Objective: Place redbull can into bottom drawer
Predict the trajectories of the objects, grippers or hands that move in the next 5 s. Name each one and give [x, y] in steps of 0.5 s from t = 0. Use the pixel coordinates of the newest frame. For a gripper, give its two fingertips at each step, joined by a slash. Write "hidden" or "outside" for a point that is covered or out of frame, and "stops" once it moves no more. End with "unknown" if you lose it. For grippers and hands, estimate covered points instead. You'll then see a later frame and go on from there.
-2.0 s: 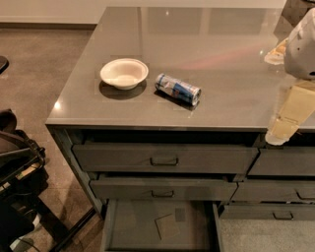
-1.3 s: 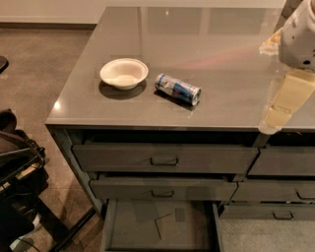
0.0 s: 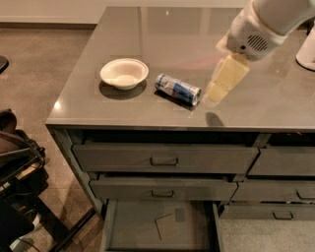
blue and silver Red Bull can: [178, 90] [178, 90] [178, 90] [178, 90] [178, 90] [178, 90] [178, 90] [178, 90] [178, 90] [174, 94] [173, 95]
robot gripper with yellow fingers: [209, 103]/[219, 47] [191, 106]/[201, 53] [191, 106]/[201, 53] [186, 104]/[196, 54] [175, 99]/[184, 52] [170, 102]/[177, 57] [170, 109]/[178, 65] [168, 113]/[176, 73] [167, 115]/[175, 78] [164, 109]/[168, 86] [166, 105]/[167, 90]

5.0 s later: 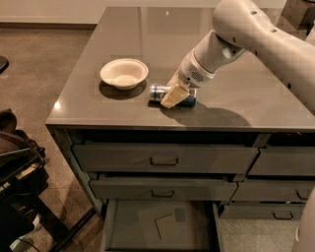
blue and silver Red Bull can: [173, 95] [173, 95] [174, 95] [179, 104] [173, 112] [188, 146] [200, 160] [199, 173] [193, 196] [191, 199] [182, 213]
robot gripper with yellow fingers: [166, 105]/[167, 90] [166, 105]/[168, 90] [166, 105]/[168, 90] [169, 113]/[173, 96] [159, 119]/[168, 99] [173, 151]/[181, 133] [185, 164]/[194, 149] [184, 175]/[192, 162] [181, 196]/[188, 187] [178, 199]/[186, 189] [170, 212]/[178, 204]

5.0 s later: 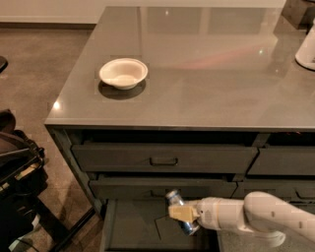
blue and silver Red Bull can: [182, 213] [175, 225] [173, 230] [173, 231] [171, 228] [170, 227] [169, 227] [170, 227] [170, 228] stops
robot gripper with yellow fingers: [170, 212]/[178, 204] [165, 223]/[171, 218] [162, 227]/[168, 224] [163, 228]/[168, 225] [163, 224]/[167, 223] [162, 224]/[167, 223] [161, 223]/[166, 223] [162, 222]/[166, 223] [163, 223]/[166, 225] stops

